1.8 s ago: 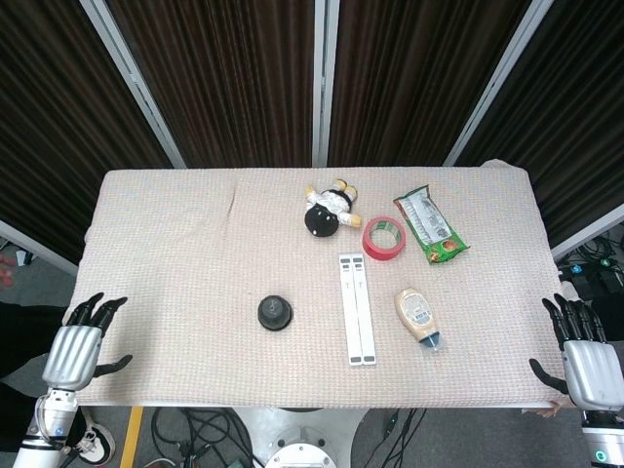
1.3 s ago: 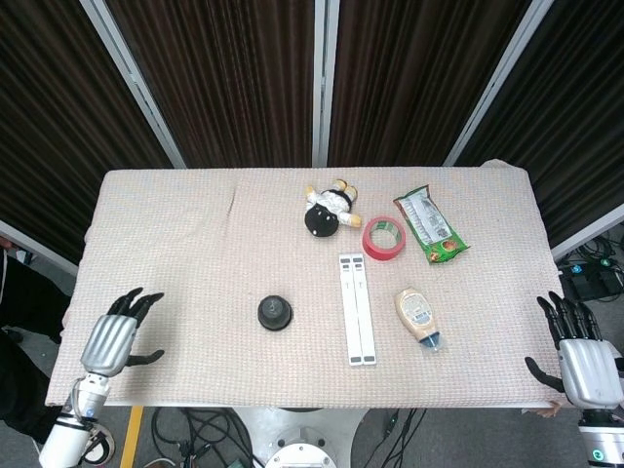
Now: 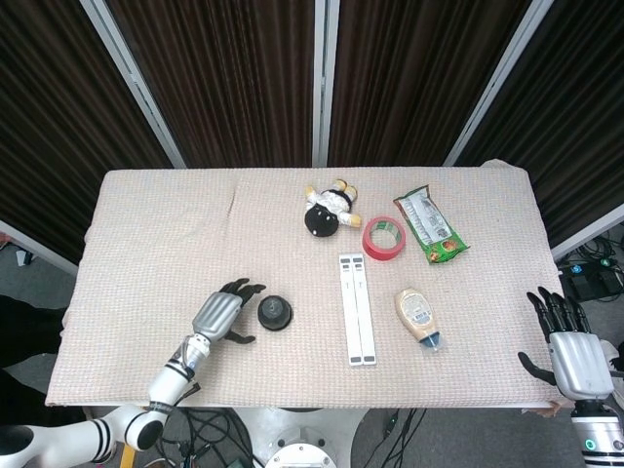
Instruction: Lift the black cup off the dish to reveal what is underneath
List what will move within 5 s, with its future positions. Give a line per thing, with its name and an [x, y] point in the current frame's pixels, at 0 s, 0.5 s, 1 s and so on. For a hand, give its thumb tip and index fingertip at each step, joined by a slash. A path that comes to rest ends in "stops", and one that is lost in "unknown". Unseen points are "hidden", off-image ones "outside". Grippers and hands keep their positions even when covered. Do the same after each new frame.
black cup: [275, 311] [275, 311] [275, 311] [275, 311] [275, 311] [277, 309] [262, 280] [235, 254] [225, 231] [233, 244] [269, 287]
shallow black dice dish: [275, 314] [275, 314] [275, 314] [275, 314] [275, 314] [279, 312] [265, 283] [237, 257] [228, 234] [235, 247] [271, 292]
left robot hand: [254, 338]/[265, 287] [268, 335]/[279, 285] [272, 334]/[283, 284] [276, 335]/[286, 286] [275, 332]/[285, 287] [280, 331]/[287, 292] [265, 302]/[272, 265] [236, 278]/[244, 239] [228, 255]/[233, 214] [233, 269]/[241, 227] [267, 312]/[281, 272]
right robot hand: [520, 353]/[528, 293] [525, 354]/[534, 293] [527, 352]/[538, 292] [530, 352]/[542, 292] [531, 351]/[544, 292] [533, 351]/[545, 292] [532, 350]/[545, 291] [527, 351]/[540, 292] stops

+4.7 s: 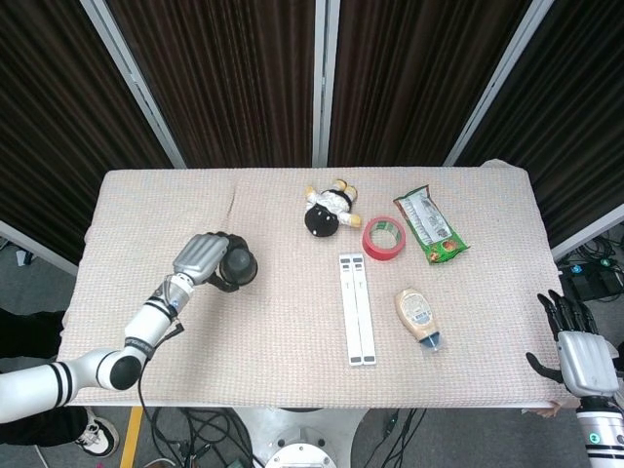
black cup: [239, 264] [289, 302] [222, 237] [269, 271] [214, 229] [293, 305] [196, 215] [273, 296] [251, 289] stops
shallow black dice dish: [240, 268] [293, 307] [225, 240] [272, 273] [215, 232] [296, 310] [197, 218] [275, 300] [252, 293] stops
left robot hand: [236, 289]/[247, 248] [288, 328]/[304, 288] [225, 261]/[229, 222] [266, 294]/[282, 255] [216, 252]/[220, 214] [293, 331]/[308, 291] [200, 238]/[201, 199] [273, 320]/[284, 282] [253, 311]/[259, 273] [252, 309]/[255, 264] [249, 309]/[256, 262]

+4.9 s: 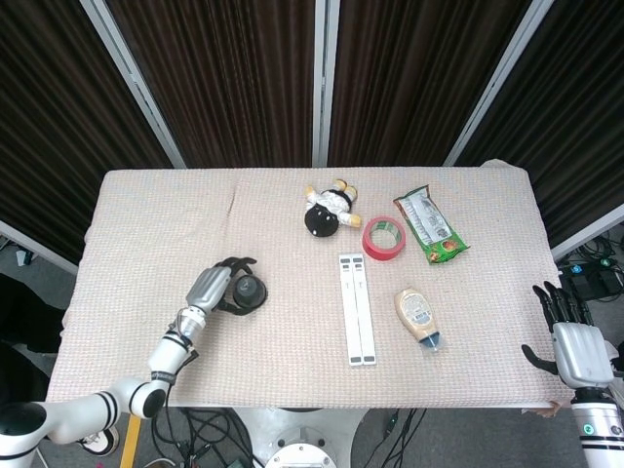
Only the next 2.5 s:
black cup: [250, 291] [249, 292] [226, 273] [210, 262] stops
left robot hand: [251, 310]/[255, 261] [245, 307]/[260, 266] [223, 288]/[236, 247] [207, 277]/[217, 231] [192, 286]/[198, 233] [178, 298]/[178, 245]

